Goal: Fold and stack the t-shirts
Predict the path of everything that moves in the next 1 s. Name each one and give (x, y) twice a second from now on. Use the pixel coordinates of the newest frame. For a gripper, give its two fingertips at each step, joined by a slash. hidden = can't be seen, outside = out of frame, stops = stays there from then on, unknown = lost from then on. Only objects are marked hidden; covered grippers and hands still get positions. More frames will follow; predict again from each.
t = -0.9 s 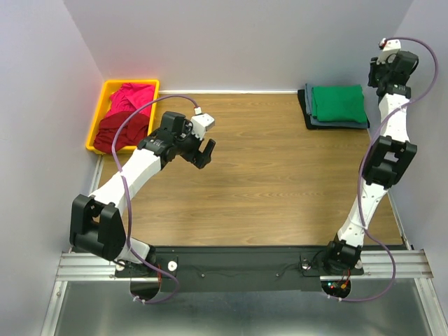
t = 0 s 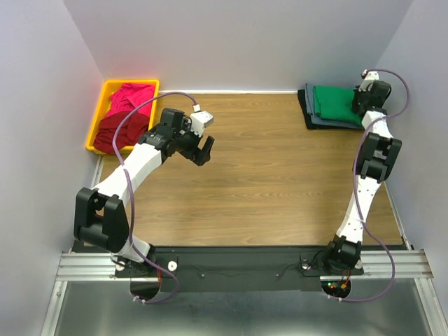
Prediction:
left gripper: (211, 137)/(199, 165) (190, 122)/(185, 153) (185, 133)/(180, 163)
right gripper: (356, 90)/(354, 110) (363, 67)/(357, 93) (351, 104)/(343, 131)

